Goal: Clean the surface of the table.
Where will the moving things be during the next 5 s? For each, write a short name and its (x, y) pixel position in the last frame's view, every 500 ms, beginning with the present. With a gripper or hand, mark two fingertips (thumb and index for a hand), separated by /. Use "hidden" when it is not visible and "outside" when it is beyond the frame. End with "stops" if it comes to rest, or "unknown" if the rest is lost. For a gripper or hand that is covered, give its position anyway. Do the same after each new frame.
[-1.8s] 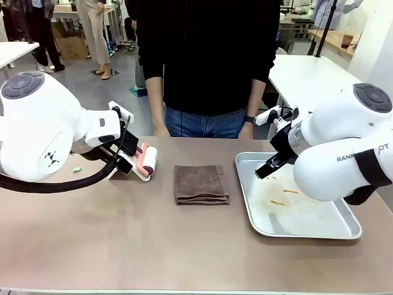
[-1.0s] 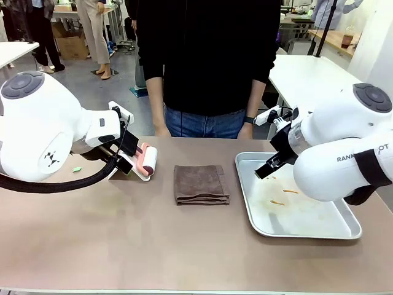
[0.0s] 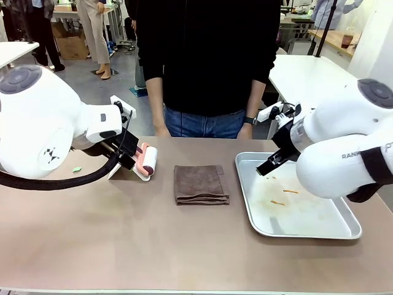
robot's left gripper: (131, 168)/(109, 154) (98, 143)/(75, 129) (35, 142)/(16, 137) outside outside outside outside outside (52, 102)/(53, 113) (122, 115)/(115, 117) (158, 135)/(147, 135)
robot's right gripper: (279, 157)/(258, 170) (310, 143)/(287, 154) (374, 136)/(349, 137) outside/(391, 132) outside outside outside outside (370, 144)/(357, 128) (274, 138)/(255, 138) (245, 141)/(226, 147)

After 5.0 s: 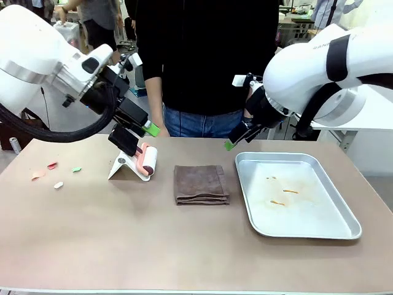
hand on the left: (170, 141)/(165, 149) (170, 141)/(165, 149) (170, 141)/(165, 149) (170, 141)/(165, 149) (168, 141)/(163, 149) (170, 140)/(166, 148) (176, 140)/(172, 148) (181, 140)/(176, 147) (186, 139)/(181, 147) (184, 139)/(180, 147) (176, 139)/(172, 147)
robot's left gripper: (158, 135)/(147, 135) (150, 143)/(136, 146) (114, 125)/(95, 134) (111, 128)/(92, 134) (110, 129)/(90, 135) (122, 132)/(102, 140) (131, 137)/(112, 144) stops
robot's right gripper: (245, 141)/(226, 147) (245, 148)/(224, 154) (240, 169)/(217, 172) (232, 171)/(208, 171) (231, 172)/(208, 171) (231, 172)/(208, 171) (231, 172)/(208, 171) (232, 173)/(208, 172) (234, 181)/(210, 177) (228, 182)/(202, 179) (228, 184)/(202, 182)

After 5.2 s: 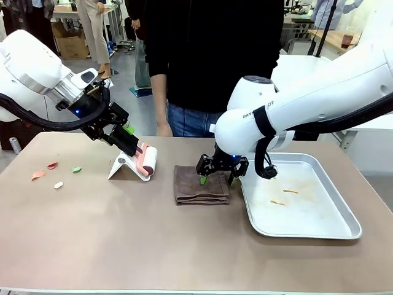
pink lint roller with black handle: (136, 151) (136, 151) (136, 151) (136, 151) (136, 151) (137, 150) (137, 137) (136, 123) (105, 120) (67, 120) (28, 120)
brown cloth: (201, 185) (201, 185) (201, 185) (202, 185) (202, 185) (203, 186) (206, 172) (209, 159) (253, 152) (307, 147) (361, 142)
robot's left gripper: (133, 134)/(115, 144) (133, 135)/(115, 145) (132, 138)/(118, 146) (130, 141)/(122, 145) (130, 141)/(125, 143) (130, 139)/(125, 142) (130, 132)/(125, 135) (127, 114)/(123, 118) (106, 106)/(105, 110) (41, 98)/(43, 105) outside
robot's right gripper: (228, 184)/(203, 182) (228, 185)/(202, 184) (224, 185)/(205, 184) (219, 187)/(213, 187) (216, 185)/(213, 186) (215, 186)/(213, 186) (215, 183)/(213, 183) (215, 153)/(213, 152) (233, 132)/(233, 130) (289, 125)/(290, 122) (380, 128)/(382, 125)

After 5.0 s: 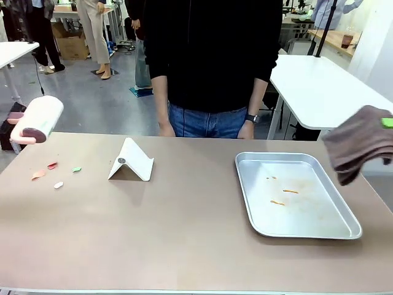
brown cloth: (361, 142) (381, 163) (382, 160) (382, 160) (382, 160) (382, 160) (382, 160) (382, 160) (371, 164) (333, 187) (330, 177)
hand on the right: (238, 141)/(242, 149) (238, 141)/(242, 149) (237, 141)/(241, 149) (237, 141)/(241, 149) (236, 140)/(240, 147) (236, 133)/(243, 140) (252, 120)/(272, 140) (253, 120)/(274, 141) (252, 120)/(273, 141) (251, 120)/(270, 141) (250, 120)/(268, 141)
robot's right gripper: (380, 128)/(382, 125) outside outside outside outside outside outside outside outside (343, 171)/(342, 170) (332, 171)/(330, 171)

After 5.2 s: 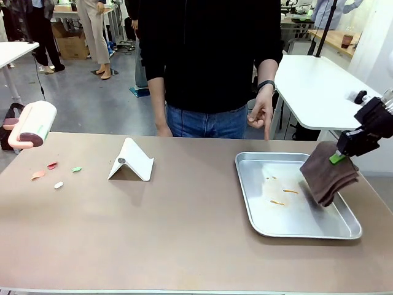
brown cloth: (329, 173) (320, 174) (311, 175) (301, 177) (288, 186) (277, 193) (275, 194) (283, 190) (296, 186) (291, 188) (280, 195)
hand on the right: (249, 120)/(266, 141) (249, 121)/(266, 141) (249, 121)/(265, 142) (248, 121)/(264, 142) (246, 121)/(262, 142) (244, 121)/(259, 142) (243, 121)/(258, 143) (243, 122)/(258, 144) (243, 122)/(258, 144) (242, 122)/(256, 144) (240, 122)/(254, 144)
robot's right gripper: (334, 163)/(332, 162) (327, 156)/(325, 156) (319, 160)/(317, 160) (300, 170)/(298, 170) (276, 184)/(275, 184) (264, 194)/(263, 194) (266, 196)/(265, 196) (275, 191)/(274, 191) (289, 186)/(288, 186) (281, 187)/(279, 187) (266, 200)/(265, 200)

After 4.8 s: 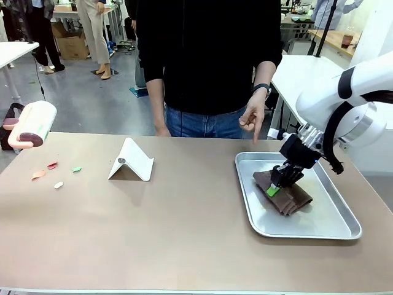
brown cloth: (282, 192) (276, 198) (279, 205) (282, 205) (294, 192) (314, 165) (341, 147) (380, 141) (388, 145) (390, 148) (391, 149)
hand on the left: (171, 141)/(167, 149) (171, 141)/(167, 149) (171, 141)/(167, 149) (171, 141)/(166, 149) (171, 141)/(166, 149) (170, 141)/(165, 149) (166, 142)/(162, 150) (159, 143)/(154, 151) (156, 144)/(151, 152) (163, 142)/(158, 150) (165, 141)/(161, 149)
hand on the right: (241, 122)/(254, 144) (240, 122)/(254, 144) (239, 122)/(254, 144) (239, 122)/(252, 143) (239, 120)/(252, 142) (238, 119)/(249, 140) (236, 123)/(246, 141) (233, 138)/(240, 147) (227, 142)/(232, 150) stops
robot's right gripper: (270, 195)/(269, 195) (265, 202)/(263, 202) (274, 215)/(273, 215) (284, 211)/(283, 211) (302, 192)/(300, 192) (313, 160)/(312, 159) (357, 135)/(358, 133) outside outside outside outside

